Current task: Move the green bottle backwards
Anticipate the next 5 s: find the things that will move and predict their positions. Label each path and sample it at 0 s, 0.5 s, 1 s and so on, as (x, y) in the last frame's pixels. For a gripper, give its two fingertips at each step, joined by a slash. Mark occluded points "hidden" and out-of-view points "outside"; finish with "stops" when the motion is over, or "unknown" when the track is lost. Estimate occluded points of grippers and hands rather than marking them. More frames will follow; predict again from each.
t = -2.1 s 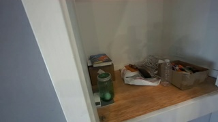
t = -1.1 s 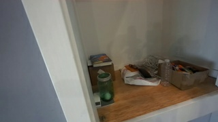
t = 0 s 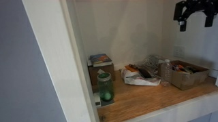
gripper: (208, 27)/(184, 31) (172, 39)/(150, 42) (167, 40)/(145, 43) (167, 40)/(145, 44) (153, 49)/(132, 52) (133, 57)/(116, 57) (123, 66)/(108, 65) (120, 70)/(106, 69) (120, 71)/(106, 70) (119, 77)/(106, 76) (115, 78)/(109, 78)

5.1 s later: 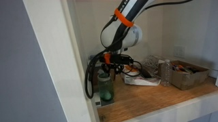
green glass jar: (106, 87) (107, 83) (113, 75) (120, 67) (122, 62) (119, 62) (119, 65) (119, 68) stops
gripper: (114, 78)/(109, 78) (112, 78)/(110, 78) (115, 71)/(114, 70) (124, 60)/(123, 59) (128, 56)/(126, 55) (123, 58)/(122, 58) (123, 62)/(122, 61) (124, 65)/(123, 64) (123, 64)/(121, 64) (123, 63)/(116, 60) (123, 60)/(114, 57)

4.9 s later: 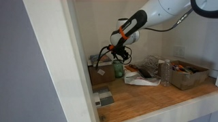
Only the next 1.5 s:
gripper: (123, 62)/(115, 58) (125, 53)/(114, 52) (131, 52)/(119, 53) unknown

